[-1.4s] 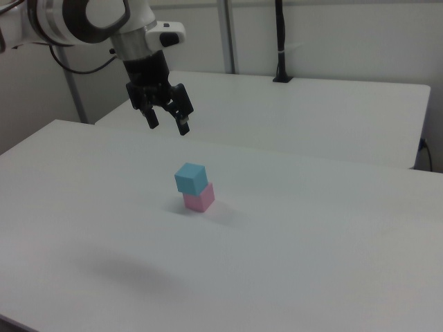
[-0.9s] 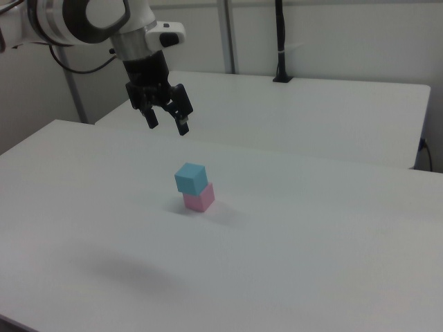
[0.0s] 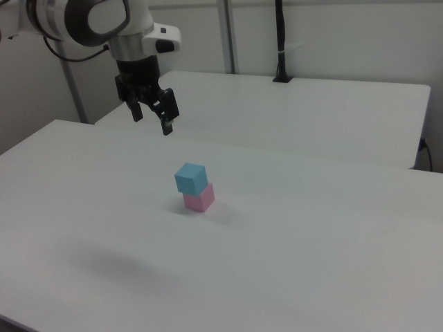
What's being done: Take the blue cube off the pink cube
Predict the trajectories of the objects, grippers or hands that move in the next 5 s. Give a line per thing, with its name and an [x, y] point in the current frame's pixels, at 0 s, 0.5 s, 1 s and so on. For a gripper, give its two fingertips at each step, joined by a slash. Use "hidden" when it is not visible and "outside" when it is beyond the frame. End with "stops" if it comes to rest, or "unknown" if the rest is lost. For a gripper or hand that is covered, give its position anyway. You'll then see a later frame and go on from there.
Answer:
blue cube: [191, 179] [191, 179] [191, 179] [191, 179] [192, 179] [192, 179] [202, 176] [227, 175] [246, 193] [264, 212] [267, 214]
gripper: [168, 133]/[141, 121] [167, 136]/[140, 124] [168, 140]/[141, 128] [186, 162]/[159, 155] [197, 176]/[170, 172] [195, 181]/[174, 178] [198, 175]/[185, 173] [236, 177]/[220, 176] [266, 201]/[250, 200] [274, 215]/[249, 212] [277, 198]/[247, 195]

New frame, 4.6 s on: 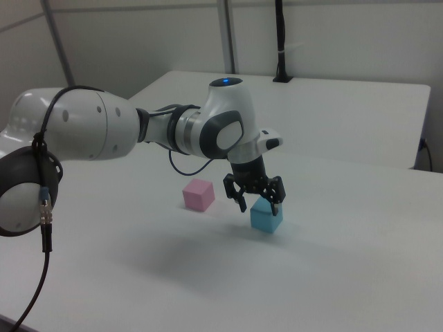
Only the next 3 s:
gripper: [275, 215]/[247, 212] [275, 190]/[244, 186] [209, 141]/[182, 131] [172, 130]/[145, 122] [186, 129]/[156, 122] stops

